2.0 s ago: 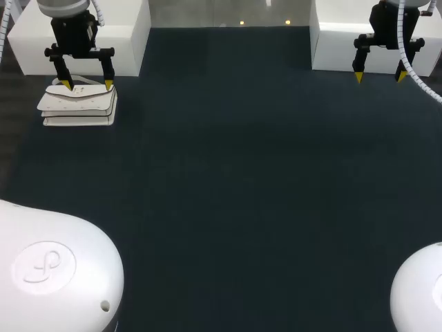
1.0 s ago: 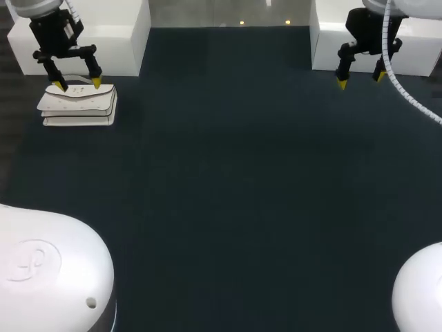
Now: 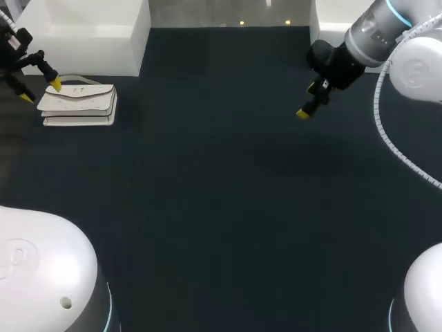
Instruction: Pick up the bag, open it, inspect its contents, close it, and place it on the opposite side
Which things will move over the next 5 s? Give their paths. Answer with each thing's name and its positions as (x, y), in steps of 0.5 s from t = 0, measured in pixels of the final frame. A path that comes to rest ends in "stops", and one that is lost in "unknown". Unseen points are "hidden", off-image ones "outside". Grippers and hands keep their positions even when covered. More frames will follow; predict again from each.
robot's left gripper: (44, 91) (40, 93) (40, 91) (33, 88) (29, 90) (29, 94) (34, 93) (41, 90) (54, 82) (54, 79) (37, 83)
robot's right gripper: (309, 100) (301, 105) (287, 110) (274, 110) stops

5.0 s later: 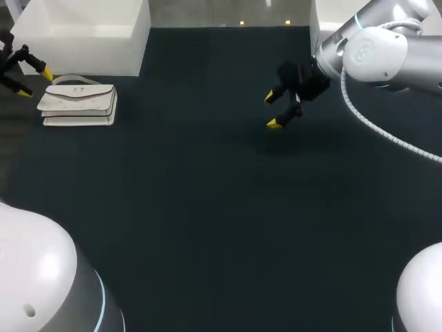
white handbag: (78, 104) (78, 104) (78, 104) (79, 104) (80, 104) (90, 107) (108, 113) (114, 116) (118, 116) (133, 118) (151, 122)
robot's left gripper: (37, 83) (29, 92) (32, 97) (40, 97) (44, 95) (54, 97) (78, 101) (82, 103) (83, 103) (98, 109) (118, 113)

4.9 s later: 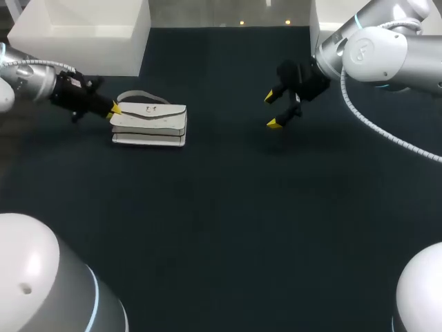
white handbag: (149, 122) (157, 122) (164, 121) (164, 121) (165, 121) (169, 121) (186, 121) (204, 120) (213, 120) (218, 120) (218, 120)
robot's left gripper: (115, 112) (123, 116) (129, 117) (124, 118) (127, 120) (134, 120) (154, 114) (174, 113) (183, 112) (185, 114) (186, 114)

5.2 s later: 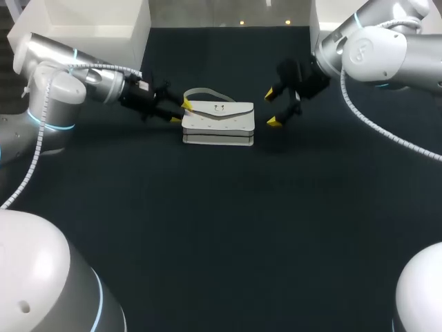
robot's left gripper: (183, 111) (168, 94) (165, 81) (168, 76) (176, 72) (178, 74) (189, 82) (190, 88) stops
robot's right gripper: (271, 109) (261, 101) (257, 105) (256, 107) (242, 114) (241, 124) (235, 126) (239, 127) stops

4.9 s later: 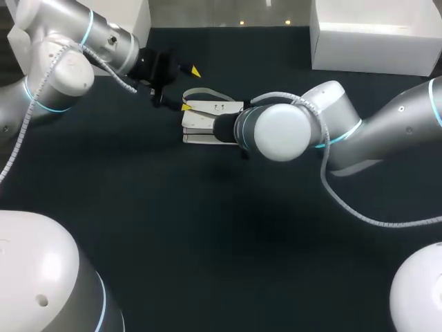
robot's left gripper: (191, 90) (192, 91) (200, 99) (200, 104) (202, 104) (201, 102) (200, 105) (202, 106) stops

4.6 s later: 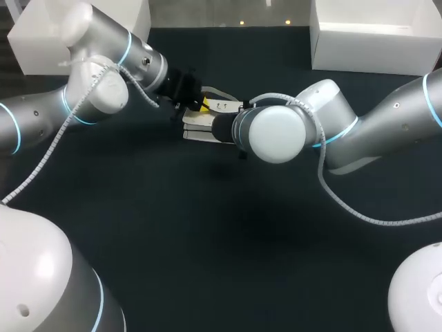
robot's left gripper: (205, 105) (205, 107) (207, 106) (206, 96) (202, 86) (204, 89) (203, 94) (205, 94) (207, 93) stops

